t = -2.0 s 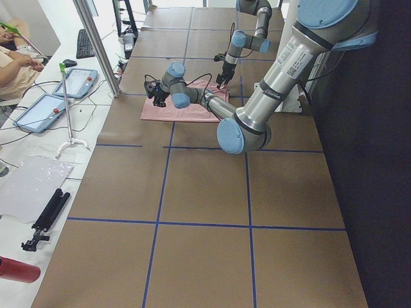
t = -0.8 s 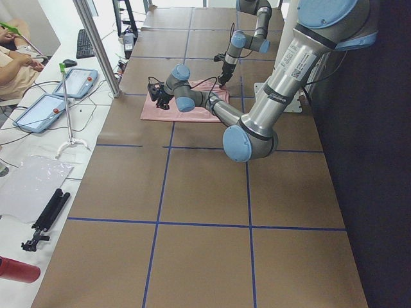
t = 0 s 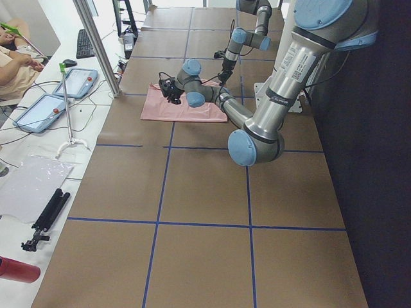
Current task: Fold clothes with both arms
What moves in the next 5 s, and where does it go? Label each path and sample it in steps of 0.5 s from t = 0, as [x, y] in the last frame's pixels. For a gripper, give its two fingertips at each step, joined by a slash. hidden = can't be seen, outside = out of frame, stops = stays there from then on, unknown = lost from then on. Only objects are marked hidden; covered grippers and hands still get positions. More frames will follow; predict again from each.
robot's left gripper: [169, 102]/[168, 100] [205, 109]/[202, 103] [220, 119]/[216, 113] [226, 123]/[221, 117] [228, 123]/[223, 117] [228, 124]/[223, 118] [227, 123]/[224, 119] [227, 123]/[225, 120] [228, 123]/[225, 120] [227, 123]/[226, 121] [227, 120]/[227, 120]

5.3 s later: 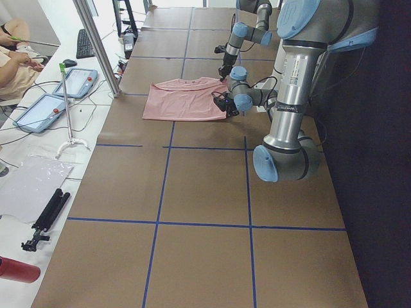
pink shirt: [187, 100] [202, 96] [198, 97] [191, 98] stops
robot's left gripper: [229, 114]/[229, 113] [242, 96]/[241, 96] [214, 90]/[214, 90] [188, 98]/[188, 97] [185, 101]/[185, 100] [168, 113]/[168, 112] [164, 119]/[161, 107] [160, 143]/[164, 128] [149, 180]/[161, 164] [163, 195]/[173, 176] [183, 202]/[190, 181]
robot's right gripper: [223, 80]/[224, 80] [234, 67]/[234, 67] [209, 66]/[209, 66] [188, 69]/[188, 69] [184, 73]/[184, 73] [171, 78]/[173, 78] [162, 67]/[169, 64] [167, 46]/[173, 43] [182, 25]/[182, 21] [195, 10]/[193, 5] [206, 8]/[204, 4]

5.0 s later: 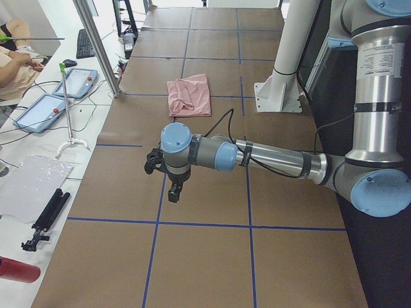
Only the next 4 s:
robot's left gripper: [184, 203]/[191, 182] [198, 211]/[204, 189] [188, 200]/[196, 179] [189, 200]/[196, 179] [190, 197]/[198, 177] [188, 195]/[196, 174] [186, 186]/[196, 166] stops

